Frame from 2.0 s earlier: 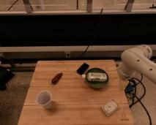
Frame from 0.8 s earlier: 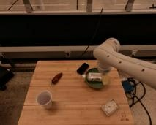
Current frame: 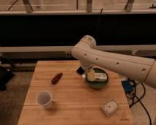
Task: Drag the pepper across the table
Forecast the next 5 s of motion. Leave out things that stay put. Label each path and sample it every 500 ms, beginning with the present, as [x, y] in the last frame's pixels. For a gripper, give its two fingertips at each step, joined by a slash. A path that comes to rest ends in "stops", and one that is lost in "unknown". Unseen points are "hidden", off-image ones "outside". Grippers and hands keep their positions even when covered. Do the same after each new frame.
robot's right gripper: [93, 81]/[84, 67] [87, 80]/[78, 67] [81, 80]/[70, 68] [77, 79]/[66, 69] [74, 80]/[62, 71] [71, 81]/[59, 72] [69, 81]/[57, 74] [70, 82]/[57, 75] [69, 82]/[56, 76] [69, 83]/[55, 78] [69, 82]/[55, 78]

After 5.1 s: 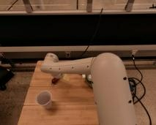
dark red pepper: [57, 79] [57, 79] [57, 79] [57, 79] [58, 79] [60, 80] [61, 80] [62, 81] [63, 82] [64, 83] [66, 84]
robot's right gripper: [68, 82]/[55, 78] [66, 82]/[53, 78] [65, 83]/[52, 79] [62, 83]/[53, 80] [58, 82]/[56, 81] [59, 82]/[58, 82] [60, 83]/[59, 83] [61, 84]/[61, 84] [62, 85]/[61, 85] [63, 86]/[62, 85] [65, 87]/[64, 86]

